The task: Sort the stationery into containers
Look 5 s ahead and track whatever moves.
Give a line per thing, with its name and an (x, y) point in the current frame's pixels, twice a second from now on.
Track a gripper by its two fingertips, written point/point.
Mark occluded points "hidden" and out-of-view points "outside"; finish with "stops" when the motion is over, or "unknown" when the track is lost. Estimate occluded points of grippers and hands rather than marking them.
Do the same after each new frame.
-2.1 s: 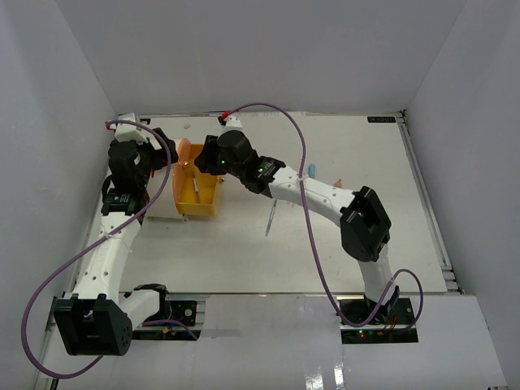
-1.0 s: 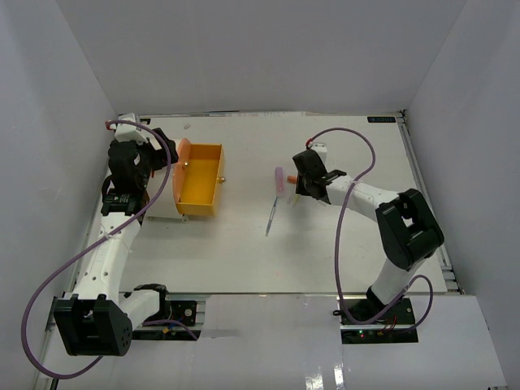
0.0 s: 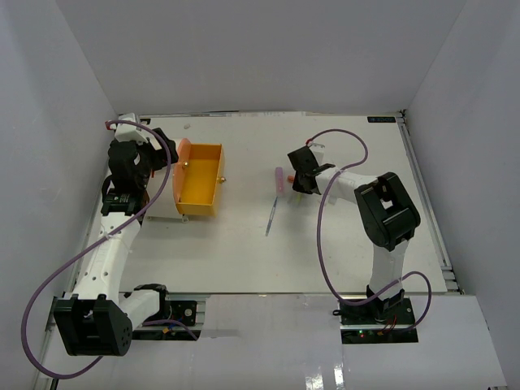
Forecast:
yellow pen: (301, 191) (305, 193) (306, 161) (301, 160) (300, 163) (296, 163) (294, 164) (293, 166) (292, 169) stops
robot's left gripper: (147, 149)/(173, 142) (147, 149)/(174, 142) (168, 139)/(192, 136) (244, 164)/(261, 170) (280, 167)/(294, 174) (292, 169)/(300, 177) (299, 174)/(301, 177) (298, 179)/(298, 180) (291, 184)/(292, 186) (290, 185)/(291, 187) (291, 170)/(296, 184)
robot's right gripper: (300, 187)/(304, 188) (304, 185)/(305, 186) (305, 159)/(307, 159) (300, 158)/(301, 157) (300, 159)/(301, 158) (296, 159)/(297, 158) (292, 159)/(293, 158) (287, 160)/(295, 152) (287, 156)/(293, 151) (285, 160)/(287, 158) (285, 160)/(286, 158)

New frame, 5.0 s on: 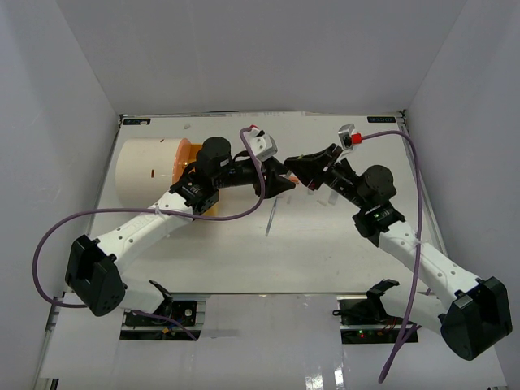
yellow pen: (290, 171) (289, 170) (288, 167) (278, 171) (260, 168) (255, 172) (252, 169) (252, 168) (253, 168) (256, 171) (258, 174)
clear pen cap: (322, 202) (322, 202) (322, 202) (322, 202) (322, 202) (322, 202) (322, 202) (322, 202) (318, 196) (297, 168) (277, 142)
robot's left gripper: (291, 171)/(296, 185) (295, 174)/(298, 181) (296, 176)/(297, 179) (281, 180)/(283, 182) (260, 176)/(262, 178) (256, 181)/(257, 183) (252, 178)/(254, 180) (252, 178)/(254, 180) (253, 178)/(255, 180) (262, 183)/(263, 184) (264, 181)/(265, 183)
robot's right gripper: (285, 160)/(287, 158) (285, 158)/(286, 157) (282, 162)/(288, 155) (302, 169)/(322, 158) (315, 183)/(340, 180) (313, 189)/(330, 181) (316, 205)/(325, 199) (318, 204)/(323, 201) (316, 198)/(318, 197) (280, 148)/(281, 147) (276, 141)/(278, 140)

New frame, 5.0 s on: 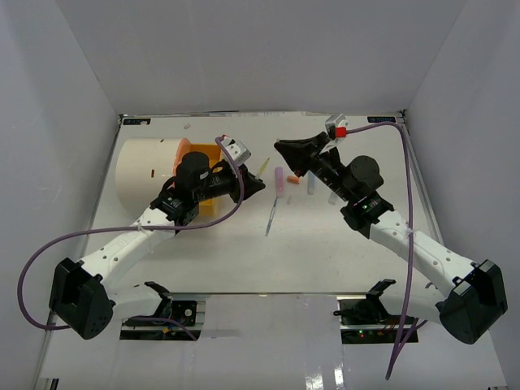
yellow pen: (258, 174) (258, 173) (257, 173) (256, 172) (255, 170) (257, 167) (260, 166) (263, 165) (265, 164) stops
clear pen cap: (277, 142) (273, 144) (270, 147) (268, 148) (263, 150) (264, 149) (265, 149) (268, 148) (270, 146) stops
robot's left gripper: (264, 182)/(265, 184) (263, 182)/(264, 184) (263, 181)/(264, 183) (262, 180)/(264, 182) (262, 178)/(263, 180) (265, 173)/(267, 175) (270, 172)/(271, 174) (272, 170)/(274, 172) stops
robot's right gripper: (276, 142)/(277, 141) (272, 144)/(273, 143) (269, 147)/(270, 146) (266, 148)/(267, 148) (261, 151)/(262, 150) (262, 149)/(262, 148) (263, 149)/(264, 148) (266, 149)/(267, 147) stops

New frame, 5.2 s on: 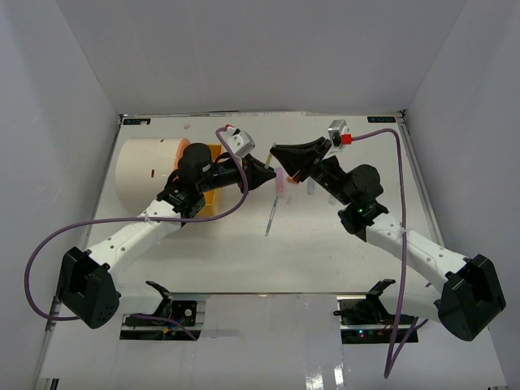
yellow pen: (267, 163) (265, 166) (259, 165) (243, 163) (211, 166) (205, 181) stops
clear pen cap: (273, 147) (272, 150) (265, 150) (260, 147) hidden hidden (211, 171) (211, 171) hidden hidden hidden
robot's left gripper: (275, 169)/(276, 171) (272, 176)/(273, 178) (267, 172)/(268, 174) (252, 167)/(254, 168) (212, 160)/(214, 161) (199, 167)/(211, 169) (203, 151)/(228, 154) (229, 151)/(255, 155) (221, 151)/(246, 160) (211, 148)/(237, 157) (210, 146)/(236, 155)
robot's right gripper: (270, 150)/(271, 149) (270, 158)/(272, 156) (268, 180)/(281, 166) (283, 185)/(303, 169) (290, 201)/(311, 185) (293, 206)/(314, 191) (294, 205)/(316, 191) (293, 208)/(317, 200) (270, 213)/(292, 208) (269, 213)/(280, 212) (273, 213)/(275, 212)

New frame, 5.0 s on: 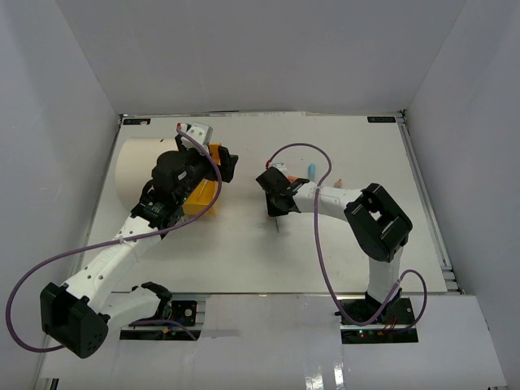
blue pen: (275, 214) (268, 197) (272, 161) (270, 161) (266, 164) (266, 163) (266, 167) (260, 167) (254, 169) (250, 170) (249, 171)
robot's left gripper: (210, 146)/(236, 155) (217, 150)/(242, 160) (239, 154)/(256, 170) (260, 164)/(270, 179) (272, 162)/(278, 176) (279, 171)/(280, 175) (280, 179)/(280, 181) (266, 175)/(268, 177) (258, 182)/(260, 184) (252, 182)/(254, 184) (251, 181)/(253, 183)
robot's right gripper: (273, 213)/(275, 212) (267, 194)/(268, 194) (271, 158)/(272, 158) (270, 155)/(271, 154) (265, 162)/(266, 161) (264, 161)/(265, 160) (268, 170)/(271, 166) (280, 176)/(301, 165) (283, 187)/(307, 184) (287, 192)/(300, 193) (287, 198)/(295, 198)

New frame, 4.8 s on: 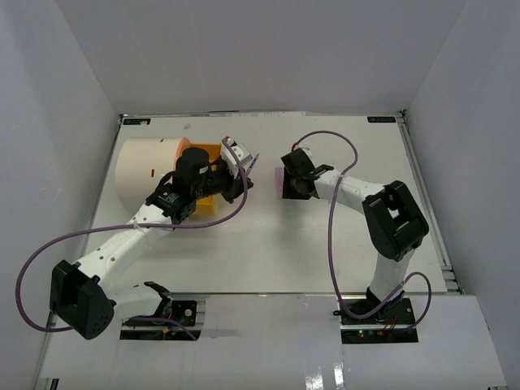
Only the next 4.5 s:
clear pen cap: (289, 199) (289, 199) (289, 199) (288, 135) (278, 139) (267, 145) stops
robot's left gripper: (252, 181)/(253, 183) (251, 180)/(253, 183) (252, 181)/(253, 183) (258, 186)/(260, 188) (262, 188)/(263, 191) stops
robot's right gripper: (286, 195)/(296, 196) (288, 197)/(294, 197) (292, 197)/(293, 197) (289, 137)/(290, 137) (278, 136)/(279, 136) (267, 142)/(267, 142) (262, 148)/(263, 147) (264, 151)/(264, 150) (264, 149)/(265, 148) (265, 147)/(265, 146)

